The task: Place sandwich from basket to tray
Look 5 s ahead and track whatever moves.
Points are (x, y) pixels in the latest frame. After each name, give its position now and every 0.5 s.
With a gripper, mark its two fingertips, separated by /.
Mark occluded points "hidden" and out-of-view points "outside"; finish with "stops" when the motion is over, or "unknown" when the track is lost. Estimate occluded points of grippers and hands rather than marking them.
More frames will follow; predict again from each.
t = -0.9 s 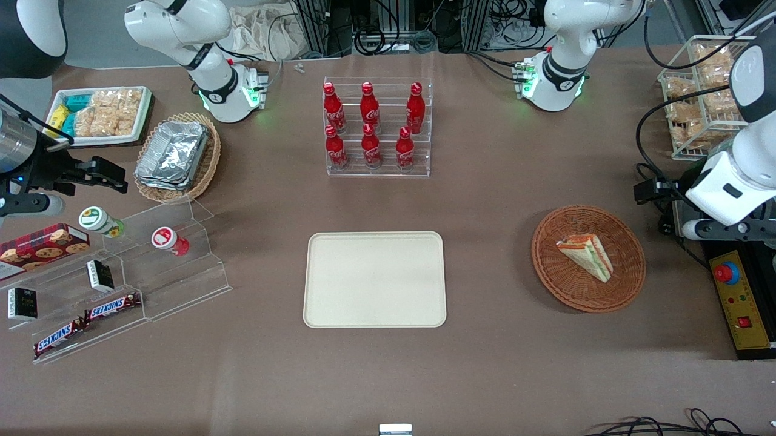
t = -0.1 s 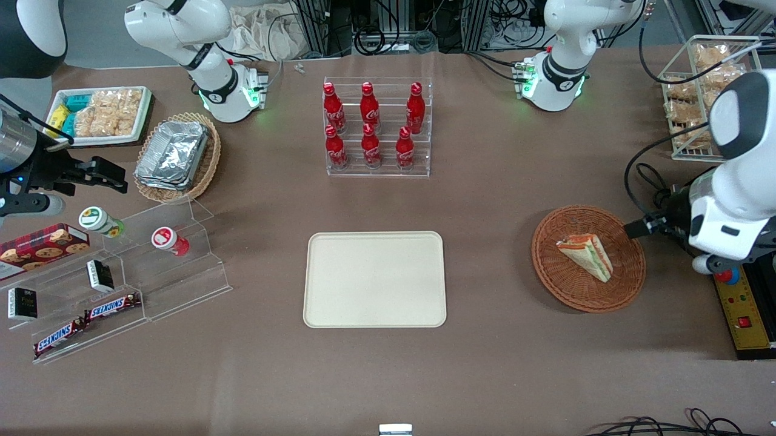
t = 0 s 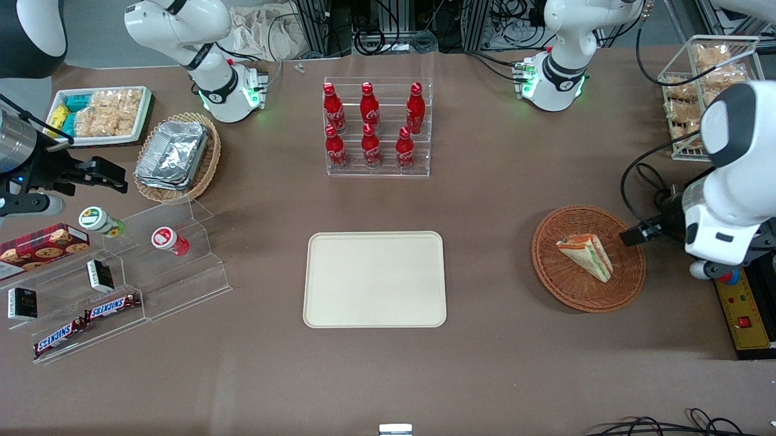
triangular sandwich: (587, 256) (587, 256) (587, 256) (587, 256) (588, 259) (587, 251) (530, 246) hidden hidden hidden (422, 276)
gripper: (627, 246)/(663, 227) (598, 266)/(623, 242) (591, 261)/(613, 238) (584, 268)/(601, 245) (589, 266)/(595, 257) (606, 255)/(612, 250) (498, 247)/(506, 245) (431, 273)/(438, 272) (421, 273)/(427, 273) (412, 279)/(438, 279) (468, 283)/(506, 273)

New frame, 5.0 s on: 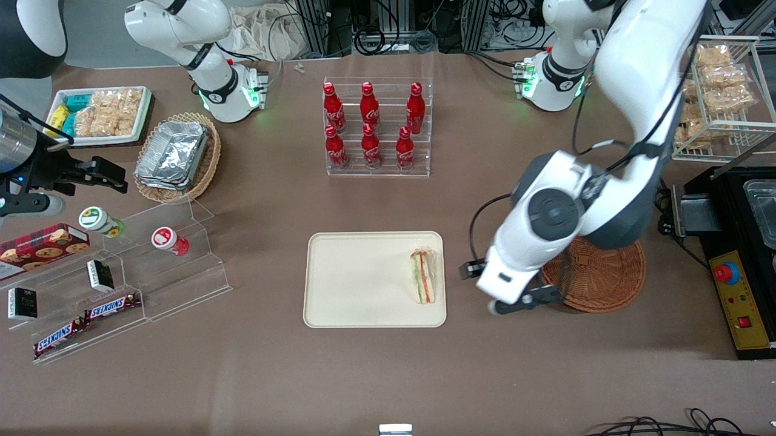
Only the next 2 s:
gripper: (472, 282)/(510, 272) (561, 235)/(605, 228) (587, 227)/(632, 220) (600, 220)/(646, 216) (622, 211)/(670, 211)

